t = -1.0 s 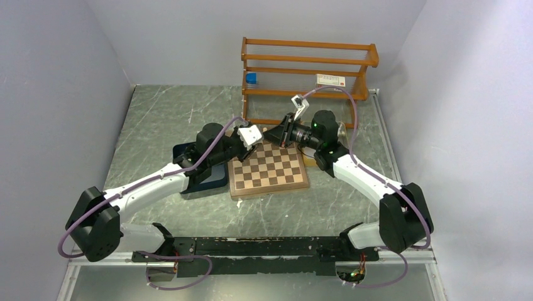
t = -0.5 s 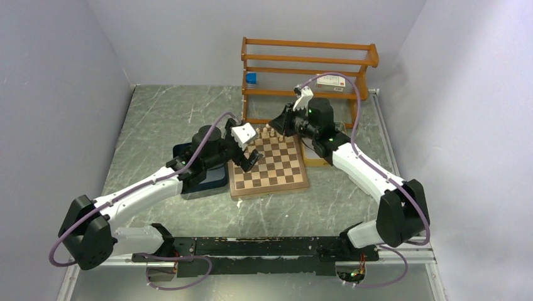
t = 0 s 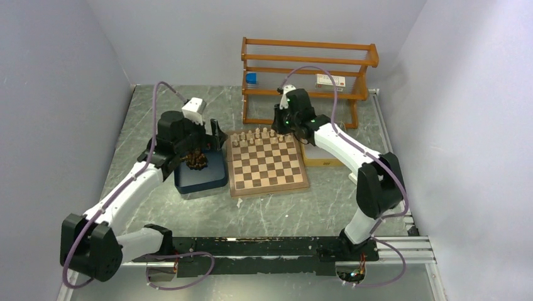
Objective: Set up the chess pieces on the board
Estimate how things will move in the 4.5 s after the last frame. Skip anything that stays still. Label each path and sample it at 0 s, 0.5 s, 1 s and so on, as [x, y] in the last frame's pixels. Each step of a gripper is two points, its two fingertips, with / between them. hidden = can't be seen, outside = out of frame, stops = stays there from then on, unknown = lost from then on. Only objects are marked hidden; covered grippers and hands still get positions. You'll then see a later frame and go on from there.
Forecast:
robot's left gripper: [207, 130]/[227, 136] [193, 139]/[215, 145] [188, 139]/[212, 145] [189, 139]/[212, 145] [189, 139]/[212, 145] [189, 139]/[212, 145] [189, 139]/[212, 145] [189, 139]/[212, 145] [189, 139]/[212, 145] [194, 142]/[216, 149]
robot's right gripper: [273, 127]/[275, 126] [267, 134]/[269, 133] [263, 138]/[265, 137] [265, 138]/[267, 137] [265, 140]/[267, 139] [265, 139]/[267, 138] [264, 138]/[267, 137] [264, 138]/[268, 136] [263, 139]/[268, 137] [262, 128]/[277, 123]

